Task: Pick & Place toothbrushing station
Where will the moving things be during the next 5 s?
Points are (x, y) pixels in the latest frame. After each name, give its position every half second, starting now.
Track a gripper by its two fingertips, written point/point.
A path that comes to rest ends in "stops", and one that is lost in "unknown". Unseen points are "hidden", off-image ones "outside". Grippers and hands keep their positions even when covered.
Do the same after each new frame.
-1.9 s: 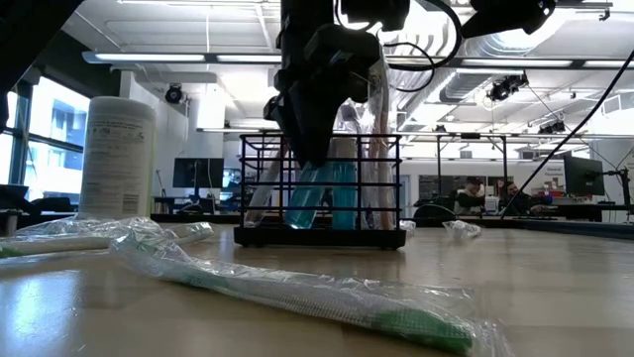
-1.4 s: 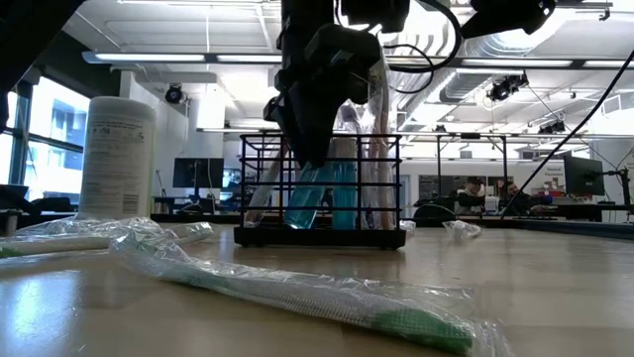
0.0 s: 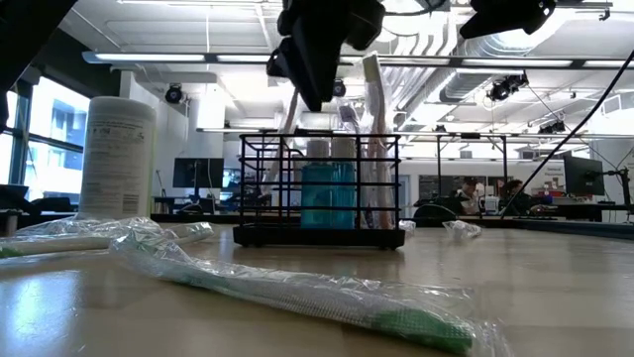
wrapped pale pink toothbrush: (284, 131) (283, 131) (279, 147) stops
robot's left gripper: (312, 113)/(321, 104) (305, 108)/(314, 100) (303, 104)/(311, 94) (280, 83)/(287, 72) outside (87, 73)/(72, 65) (90, 132)/(78, 131) (97, 133)/(88, 129) (112, 169)/(117, 172) (106, 196)/(116, 195) (87, 229)/(99, 228)
robot's right gripper: (470, 10)/(461, 36) (472, 14)/(463, 40) (472, 14)/(464, 40) (472, 15)/(464, 40) (473, 18)/(465, 42) (474, 19)/(466, 44) (469, 23)/(464, 47) (474, 39)/(470, 61) (474, 48)/(471, 65) (474, 50)/(472, 66) (476, 53)/(474, 68)

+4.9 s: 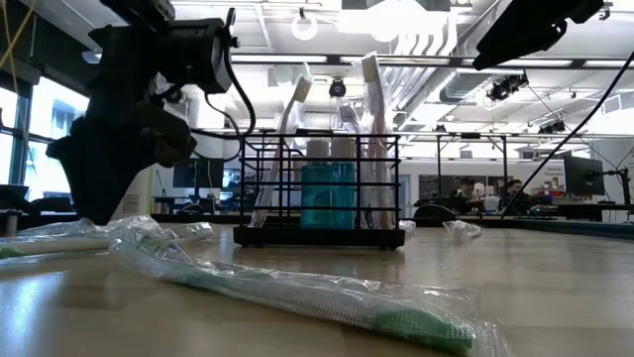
wrapped blue toothbrush: (87, 229) (87, 229) (90, 230) (127, 167) hidden hidden hidden hidden hidden hidden hidden
robot's left gripper: (87, 225)/(99, 224) (97, 237)/(109, 237) (66, 250)/(68, 251) (85, 189)/(85, 190) (166, 51)/(166, 51) outside outside outside outside outside outside
robot's right gripper: (476, 54)/(474, 68) (475, 52)/(473, 68) (476, 53)/(473, 68) (475, 52)/(473, 67) (475, 50)/(472, 66) (466, 28)/(463, 51) outside outside outside outside outside

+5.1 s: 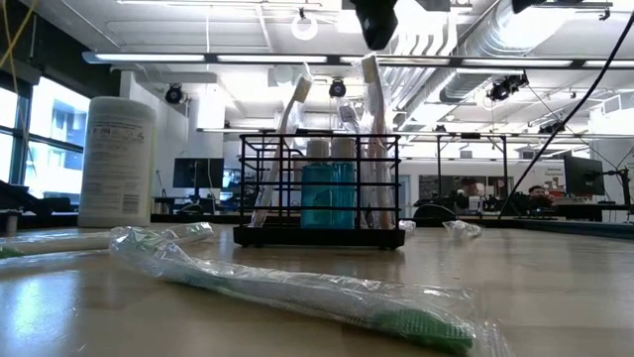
wrapped blue toothbrush: hidden hidden hidden (315, 10) (317, 25) (319, 44) (325, 15) stops

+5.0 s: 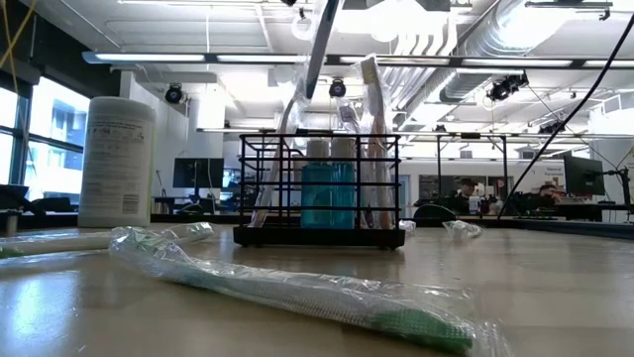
wrapped blue toothbrush: (327, 14) (328, 15) (328, 19) (271, 7) (243, 6) (252, 22) (267, 42) (264, 66) (263, 92) (276, 121) (272, 124)
robot's left gripper: outside outside outside outside outside (273, 8)/(273, 6) (279, 25)/(279, 23) (281, 47)/(281, 45) (275, 69)/(275, 68) (289, 97)/(289, 96) (286, 102)/(286, 99)

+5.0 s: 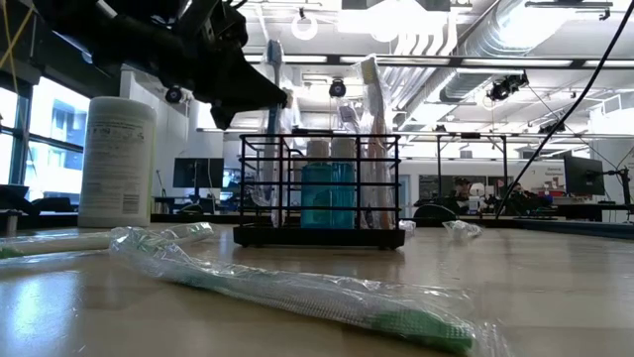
wrapped pale pink toothbrush: (281, 150) (279, 151) (279, 151) (277, 152) (273, 154) (269, 154) (274, 155) stops
wrapped blue toothbrush: (272, 124) (269, 135) (268, 136) (267, 138) (263, 142) (259, 142) (268, 138) (267, 146) stops
robot's left gripper: (286, 102)/(286, 99) (283, 110)/(283, 104) (282, 112)/(282, 105) (281, 114)/(282, 105) (286, 109)/(287, 86) (266, 120)/(271, 107) (277, 70)/(278, 48) (226, 27)/outside (151, 136)/(167, 118) (145, 207)/(162, 204) (140, 239)/(158, 241)
robot's right gripper: outside outside outside outside outside outside outside outside outside (428, 0)/outside (430, 3)/(438, 2)

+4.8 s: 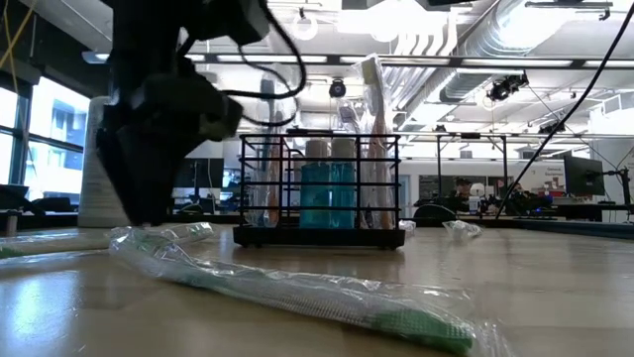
wrapped green and white toothbrush: (101, 242) (97, 236) (93, 231) (89, 225) (117, 106) (175, 25) (280, 8) (303, 25) (289, 41) (277, 62) (272, 99)
robot's left gripper: (142, 224)/(159, 225) (137, 250)/(156, 251) (137, 251)/(138, 251) (120, 221)/(120, 221) (167, 87)/(167, 87) outside outside outside (283, 7)/(283, 7) (282, 34)/(282, 34) (272, 54)/(272, 54)
robot's right gripper: (429, 1)/outside (430, 4)/(438, 2) (430, 4)/(438, 2) (430, 4)/(438, 2) (430, 4)/(438, 2) (430, 4)/(438, 3) (431, 6)/(439, 4) (435, 20)/(442, 17) (435, 19)/(442, 17) (430, 25)/(438, 22) (426, 31)/(432, 29)

